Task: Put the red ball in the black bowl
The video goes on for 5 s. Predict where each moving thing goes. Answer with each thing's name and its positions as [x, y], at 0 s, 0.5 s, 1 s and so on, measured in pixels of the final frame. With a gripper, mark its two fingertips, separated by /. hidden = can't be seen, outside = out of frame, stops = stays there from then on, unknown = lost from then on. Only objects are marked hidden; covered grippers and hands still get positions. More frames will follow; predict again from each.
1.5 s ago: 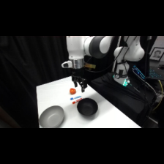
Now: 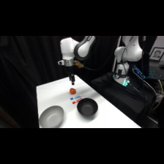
red ball: [73, 91] [73, 91] [73, 91] [73, 91] [73, 91] [73, 91] [72, 91] [71, 88] [73, 85] [78, 86] [83, 90]
black robot gripper: [73, 85]/[70, 81] [72, 88]/[70, 83] [72, 90]/[71, 86] [72, 92]/[71, 88] [72, 92]/[71, 89] [73, 92]/[72, 89] [72, 91]/[71, 89] [71, 88]/[71, 86] [74, 85]/[72, 83] [79, 87]/[76, 84] [84, 91]/[81, 88]

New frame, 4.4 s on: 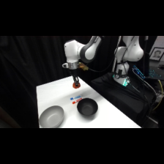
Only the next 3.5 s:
red ball: [76, 85] [82, 89] [86, 93] [87, 98] [87, 102] [87, 106] [87, 107] [87, 107]
black robot gripper: [77, 86]/[75, 84] [83, 90]/[81, 87] [87, 94]/[84, 91] [88, 99]/[85, 96] [88, 103]/[85, 100] [90, 106]/[84, 100] [90, 103]/[82, 97] [90, 101]/[82, 95]

